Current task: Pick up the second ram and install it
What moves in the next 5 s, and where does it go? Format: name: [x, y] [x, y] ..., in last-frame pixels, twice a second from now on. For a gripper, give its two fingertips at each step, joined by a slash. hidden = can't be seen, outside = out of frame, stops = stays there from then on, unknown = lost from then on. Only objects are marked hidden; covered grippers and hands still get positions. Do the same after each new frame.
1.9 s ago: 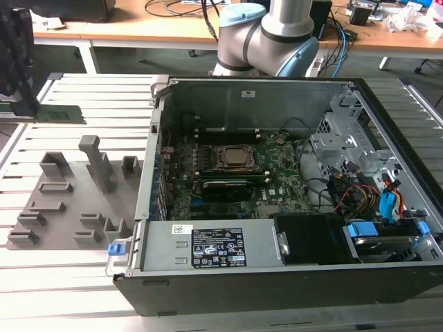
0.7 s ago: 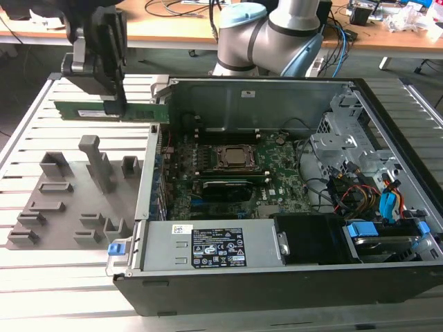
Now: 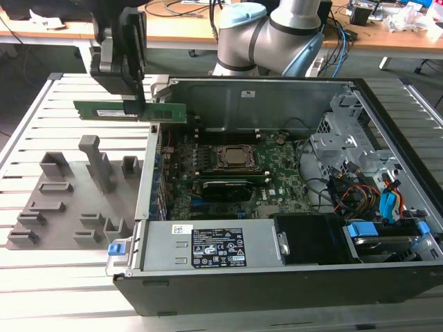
green RAM stick: [131, 111] [156, 111] [175, 110] [192, 110] [221, 110] [256, 109] [271, 108] [286, 108] [302, 108] [318, 108] [332, 108]
black two-finger gripper: [134, 115]/[135, 110] [159, 113]/[160, 109] [180, 113]/[180, 108] [197, 113]/[197, 108] [227, 112]/[227, 108] [263, 111]/[262, 107] [278, 111]/[277, 107] [293, 111]/[292, 107] [310, 111]/[308, 107] [326, 111]/[325, 107] [340, 111]/[339, 107]

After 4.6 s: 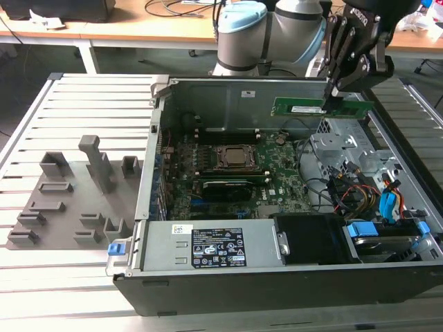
green RAM stick: [321, 108] [334, 109] [348, 109] [350, 109] [336, 112] [323, 115] [316, 118] [310, 121] [297, 118] [286, 120] [280, 128]
black two-finger gripper: [330, 111]/[328, 107] [343, 111]/[341, 107] [356, 112]/[355, 108] [359, 112]/[357, 108] [344, 114]/[343, 110] [331, 118]/[329, 113] [323, 121]/[322, 117] [316, 123]/[315, 119] [303, 121]/[302, 117] [292, 122]/[292, 118] [286, 131]/[285, 128]

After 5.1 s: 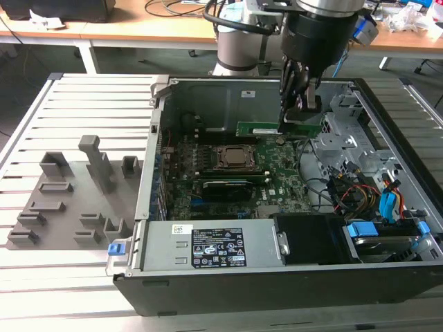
green RAM stick: [279, 130] [272, 131] [265, 131] [258, 132] [255, 132] [254, 135] [254, 138] [252, 144] [251, 147] [250, 150] [250, 153]
black two-finger gripper: [284, 133]/[284, 129] [278, 133]/[277, 130] [271, 134]/[270, 130] [264, 134]/[263, 131] [261, 134]/[261, 131] [260, 137]/[259, 133] [260, 140]/[259, 136] [258, 146]/[258, 142] [257, 149]/[257, 146] [257, 153]/[256, 149] [256, 156]/[255, 152]

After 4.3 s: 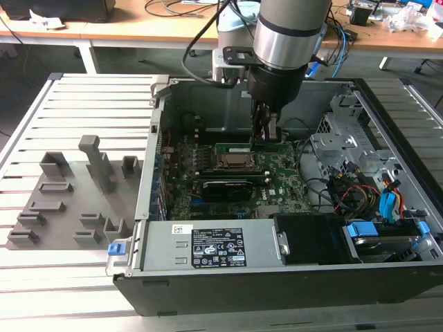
green RAM stick: [251, 149] [250, 152] [250, 155] [249, 158] [249, 161] [248, 164] stops
black two-finger gripper: [257, 151]/[256, 148] [256, 154]/[255, 151] [256, 157]/[255, 154] [255, 160]/[254, 157] [254, 163]/[254, 160] [253, 167]/[253, 163] [252, 170]/[252, 167] [251, 174]/[251, 170] [252, 173]/[251, 170] stops

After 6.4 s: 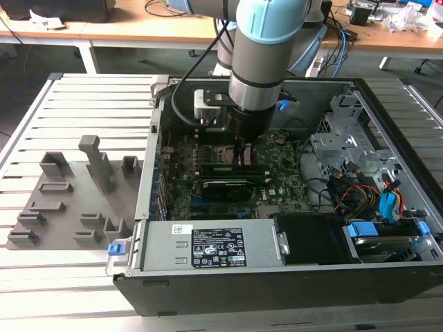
black two-finger gripper: [238, 171]/[238, 167] [238, 172]/[238, 168] [238, 174]/[238, 169] [237, 175]/[237, 169] [238, 173]/[238, 165] [238, 165]/[238, 157] [239, 157]/[239, 153] [242, 155]/[242, 152] [256, 159]/[255, 157] [258, 162]/[257, 160] [253, 164]/[253, 162]

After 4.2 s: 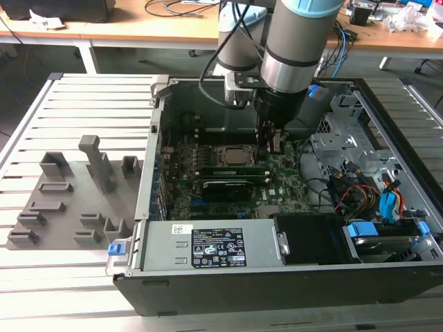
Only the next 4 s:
black two-finger gripper: [261, 161]/[260, 158] [256, 163]/[255, 160] [251, 165]/[251, 163] [246, 167]/[246, 165] [230, 169]/[230, 166] [214, 170]/[214, 167] [220, 169]/[220, 167] [231, 165]/[231, 162] [233, 154]/[233, 152]

